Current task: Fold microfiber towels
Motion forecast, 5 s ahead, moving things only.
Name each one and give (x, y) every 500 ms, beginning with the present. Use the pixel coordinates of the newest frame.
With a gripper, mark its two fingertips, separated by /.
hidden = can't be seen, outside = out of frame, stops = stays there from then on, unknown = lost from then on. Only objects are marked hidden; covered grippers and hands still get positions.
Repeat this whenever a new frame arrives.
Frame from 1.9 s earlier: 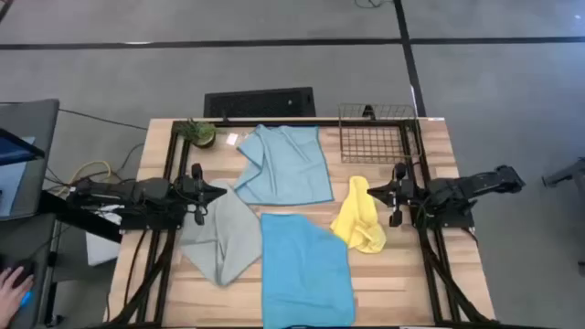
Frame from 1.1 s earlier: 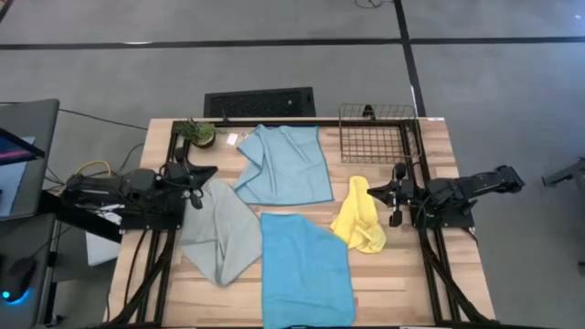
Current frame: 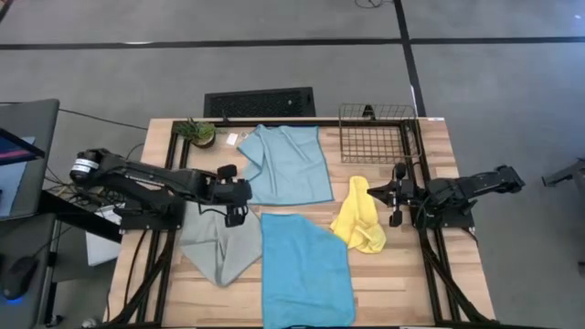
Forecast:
robot's left gripper: (246, 197)/(246, 198) (247, 199)/(247, 206) (253, 200)/(253, 207) (252, 197)/(253, 204) (249, 194)/(251, 200) (249, 198)/(250, 201) (251, 198)/(251, 198) (259, 189)/(259, 189) stops
robot's right gripper: (367, 192)/(367, 189) (367, 192)/(367, 189) (367, 192)/(367, 189) (367, 192)/(367, 189) (367, 192)/(367, 189) (367, 192)/(367, 189) (367, 192)/(367, 189) (367, 192)/(367, 190) (367, 184)/(367, 184) (361, 182)/(361, 182) (347, 187)/(348, 183)

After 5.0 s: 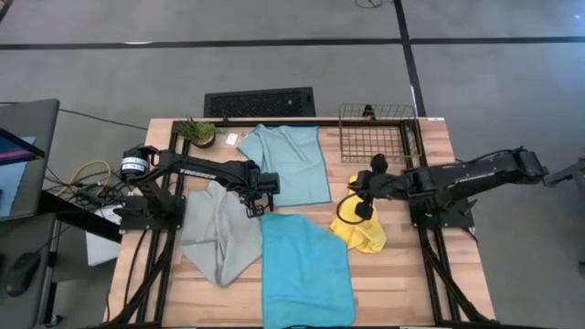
light blue microfiber towel: (286, 167) (286, 167) (286, 167) (286, 167) (286, 167) (286, 167) (286, 162) (286, 155) (286, 148) (287, 135) (289, 122)
robot's left gripper: (256, 192)/(256, 192) (256, 194)/(256, 194) (256, 194)/(256, 194) (256, 195)/(256, 195) (256, 195)/(256, 195) (256, 196)/(256, 196) (254, 199)/(254, 199) (254, 184)/(254, 184) (252, 156)/(252, 156) (242, 117)/(242, 117) (235, 101)/(235, 101)
robot's right gripper: (347, 187)/(348, 183) (337, 201)/(337, 192) (332, 206)/(331, 198) (329, 202)/(329, 195) (330, 197)/(331, 190) (331, 195)/(331, 194) (330, 192)/(330, 192) (332, 180)/(332, 180) (333, 152)/(333, 152) (339, 117)/(339, 117) (341, 98)/(341, 98)

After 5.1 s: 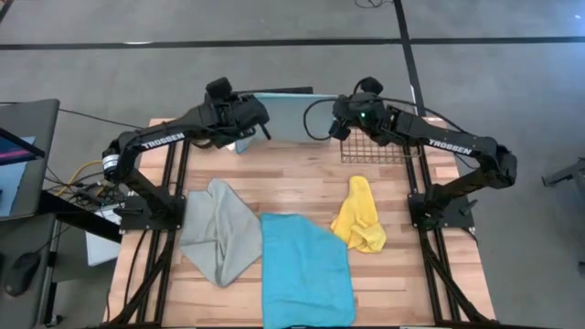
light blue microfiber towel: (289, 119) (290, 108) (291, 124) (289, 145) (288, 156) (287, 160) (286, 145) (286, 117) (289, 114) (290, 117) (314, 136)
robot's left gripper: (235, 95)/(235, 95) (242, 79)/(242, 79) (237, 111)/(237, 111) (235, 143)/(235, 143) (232, 184)/(232, 184) (233, 178)/(233, 178) (223, 122)/(223, 122) (227, 84)/(227, 84) (228, 93)/(228, 93) (228, 92)/(228, 92) (216, 88)/(217, 88)
robot's right gripper: (341, 95)/(341, 95) (344, 85)/(344, 85) (341, 112)/(341, 112) (341, 139)/(341, 139) (338, 168)/(338, 168) (338, 159)/(338, 159) (333, 111)/(333, 111) (343, 85)/(343, 85) (346, 91)/(346, 91) stops

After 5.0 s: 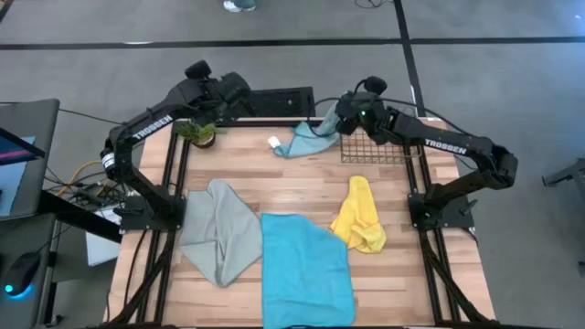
light blue microfiber towel: (314, 136) (312, 137) (316, 139) (322, 143) (325, 142) stops
robot's left gripper: (216, 88)/(217, 88) (260, 111)/(260, 111) (292, 128)/(292, 128) (302, 133)/(302, 135) (307, 147)/(307, 154) (308, 152)/(308, 158) (294, 150)/(294, 156) (284, 140)/(286, 146) (295, 146)/(297, 152) (305, 149)/(307, 155) (307, 153)/(309, 160)

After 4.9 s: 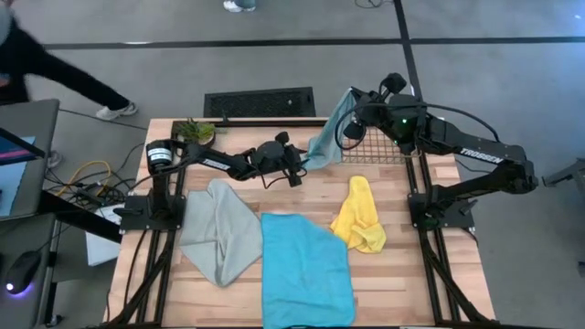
light blue microfiber towel: (327, 139) (327, 139) (328, 138) (329, 137) (328, 137) (327, 137) (318, 138) (302, 137) (290, 125) (283, 112) (283, 135)
robot's left gripper: (308, 152)/(310, 159) (309, 153)/(312, 159) (311, 146)/(314, 152) (309, 144)/(313, 150) (309, 145)/(311, 147) (305, 145)/(305, 145) (278, 126)/(279, 126) (254, 119)/(254, 119) (238, 91)/(238, 91) (239, 99)/(239, 99) (239, 131)/(239, 131)
robot's right gripper: (353, 89)/(353, 88) (352, 87)/(352, 87) (351, 87)/(351, 87) (351, 87)/(351, 87) (351, 87)/(351, 87) (351, 88)/(351, 87) (347, 91)/(347, 91) (329, 103)/(329, 102) (327, 81)/(327, 81) (327, 89)/(327, 89) (328, 117)/(328, 117)

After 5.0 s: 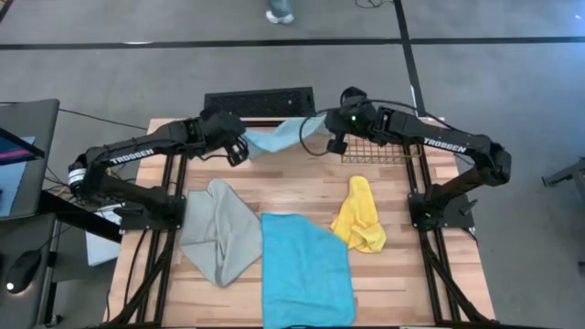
light blue microfiber towel: (283, 135) (282, 151) (282, 160) (282, 170) stops
robot's left gripper: (239, 131)/(239, 131) (234, 157)/(234, 157) (232, 185)/(232, 185) (230, 203)/(230, 203) (231, 210)/(231, 210) (236, 194)/(236, 194) (235, 186)/(235, 186) (237, 193)/(237, 193) (237, 184)/(237, 184) (233, 177)/(233, 177) (234, 171)/(234, 171)
robot's right gripper: (328, 117)/(328, 117) (334, 141)/(334, 141) (338, 164)/(338, 164) (340, 182)/(340, 182) (339, 188)/(339, 188) (342, 168)/(342, 168) (340, 159)/(340, 159) (342, 169)/(342, 169) (336, 157)/(336, 157) (331, 153)/(332, 153) (333, 145)/(333, 145)

